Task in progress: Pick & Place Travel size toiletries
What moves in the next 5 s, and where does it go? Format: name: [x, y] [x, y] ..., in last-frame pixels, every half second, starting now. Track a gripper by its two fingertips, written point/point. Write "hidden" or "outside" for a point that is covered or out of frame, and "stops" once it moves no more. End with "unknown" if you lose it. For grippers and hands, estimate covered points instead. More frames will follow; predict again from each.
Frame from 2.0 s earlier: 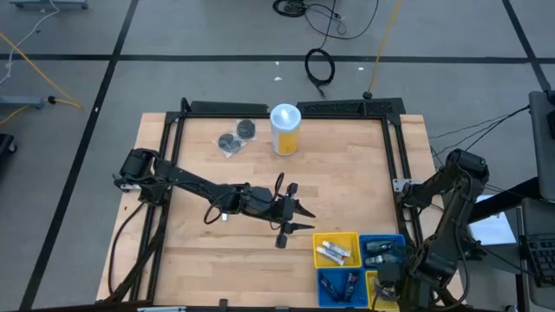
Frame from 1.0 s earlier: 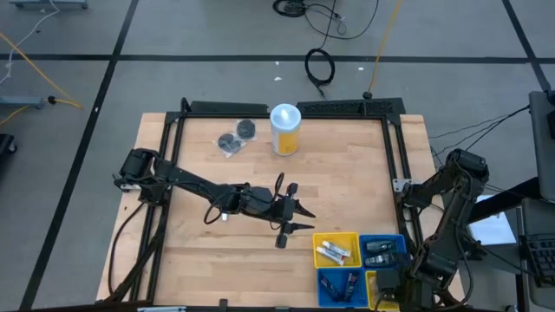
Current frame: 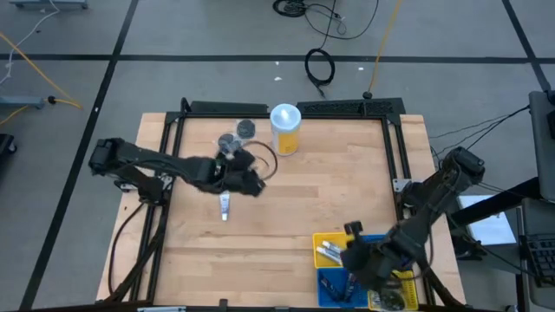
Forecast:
black disc in clear wrapper: [229, 143] hidden hidden [229, 143] [230, 142] [232, 140] [234, 146] [240, 154] [253, 172] [264, 186] [269, 190]
robot's left gripper: [253, 162]/[259, 167] [225, 155]/[232, 158] [218, 147]/[225, 149] [218, 139]/[224, 140] [218, 140]/[224, 141] [224, 142]/[224, 142] [227, 140]/[227, 140] [235, 146]/[235, 146] [249, 165]/[249, 165] [260, 181]/[260, 181] [263, 186]/[263, 186]
robot's right gripper: [345, 259]/[343, 256] [325, 234]/[324, 230] [315, 224]/[315, 220] [313, 220]/[312, 217] [311, 221]/[311, 217] [311, 219]/[310, 215] [311, 218]/[310, 215] [305, 220]/[305, 216] [294, 215]/[294, 211] [284, 208]/[285, 200] [280, 204]/[283, 188]

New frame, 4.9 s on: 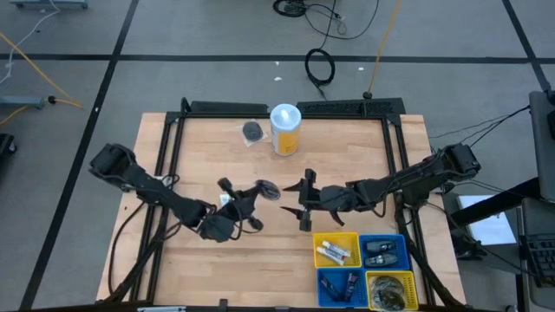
black disc in clear wrapper: [268, 190] [273, 191] [275, 191] [281, 194] [292, 198] [325, 220] [364, 246] [384, 272] [387, 291] stops
robot's right gripper: [281, 206]/[283, 190] [278, 199]/[281, 184] [278, 198]/[279, 191] [279, 193]/[279, 193] [289, 195]/[289, 195] [334, 212]/[334, 212] [374, 245]/[374, 245] [398, 264]/[398, 264] [401, 276]/[401, 276] [399, 282]/[399, 282] [399, 277]/[399, 276]

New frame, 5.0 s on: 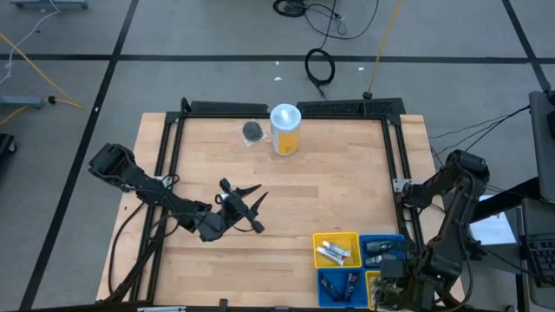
robot's left gripper: [263, 185]/[268, 192] [263, 185]/[268, 192] [263, 183]/[268, 190] [263, 182]/[268, 189] [264, 183]/[269, 190] [260, 172]/[266, 178] [260, 155]/[265, 161] [249, 147]/[253, 152] [241, 137]/[250, 146] stops
robot's right gripper: [399, 277]/[399, 276] [395, 275]/[395, 269] [392, 295]/[389, 282] [388, 259]/[388, 251] [384, 278]/[383, 272] [374, 266]/[373, 263] [357, 251]/[357, 249] [342, 240]/[342, 238] stops

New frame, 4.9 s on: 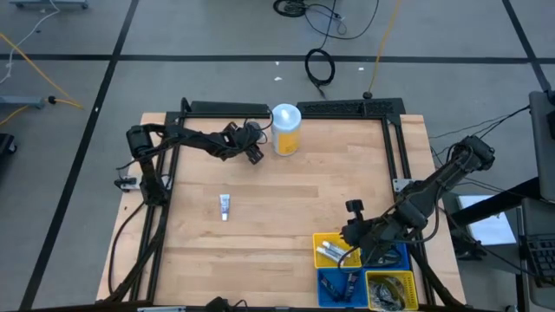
black disc in clear wrapper: [252, 131] [250, 128] [260, 149] [270, 170] [281, 190] [292, 201] [301, 209] [307, 213] [313, 217] [314, 214] [320, 215]
robot's left gripper: [245, 139]/[252, 148] [245, 143]/[245, 143] [245, 147]/[245, 147] [254, 166]/[254, 166] [266, 195]/[266, 195] [279, 208]/[279, 208] [287, 215]/[287, 215] [292, 220]/[292, 220] [299, 221]/[299, 221] [299, 217]/[299, 217] [299, 206]/[299, 212]
robot's right gripper: [341, 237]/[340, 235] [341, 237]/[340, 235] [341, 237]/[340, 235] [338, 239]/[337, 237] [329, 229]/[329, 227] [326, 221]/[325, 217] [324, 218]/[323, 207] [320, 215]/[319, 204] [319, 220]/[318, 210] [319, 216]/[319, 214] [322, 214]/[322, 213]

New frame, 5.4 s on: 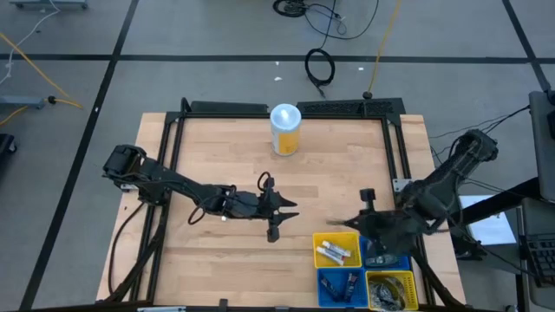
black disc in clear wrapper: [340, 223] [365, 253] [375, 267] [381, 277] [386, 287] [387, 293] stops
robot's left gripper: [298, 205]/[299, 213] [299, 201]/[300, 209] [299, 201]/[300, 209] [299, 201]/[300, 209] [299, 201]/[300, 209] [299, 202]/[300, 209] [283, 194]/[286, 200] [238, 204]/[244, 207] [221, 214]/[228, 216] stops
robot's right gripper: [344, 222]/[344, 222] [372, 252]/[372, 252] [395, 273]/[395, 273] [396, 279]/[396, 279] [395, 274]/[395, 271] [395, 289]/[392, 277] [372, 274]/[369, 263] [353, 253]/[350, 243] [346, 244]/[343, 234] stops

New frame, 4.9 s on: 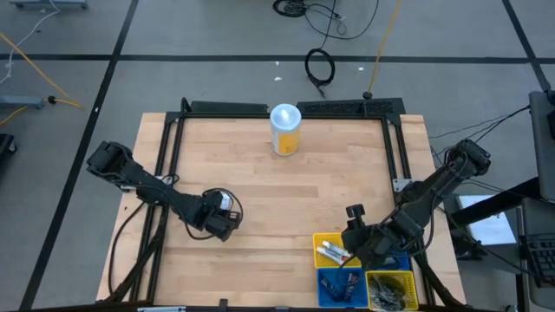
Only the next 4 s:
small white toothpaste tube: [225, 206] [226, 205] [228, 205] [240, 206] [279, 210] [293, 216] [296, 215] [298, 208] [299, 205]
robot's left gripper: [219, 215]/[225, 217] [220, 214]/[229, 215] [220, 217]/[224, 218] [229, 215]/[231, 216] [274, 216]/[275, 218] [287, 223]/[288, 226] [290, 222]/[290, 225] [292, 215]/[293, 218] [292, 214]/[292, 218]
robot's right gripper: [346, 244]/[343, 234] [346, 244]/[343, 233] [345, 238]/[343, 228] [341, 232]/[339, 222] [336, 226]/[335, 217] [318, 210]/[319, 201] [309, 208]/[309, 199] [307, 210]/[306, 201] [308, 206]/[308, 205]

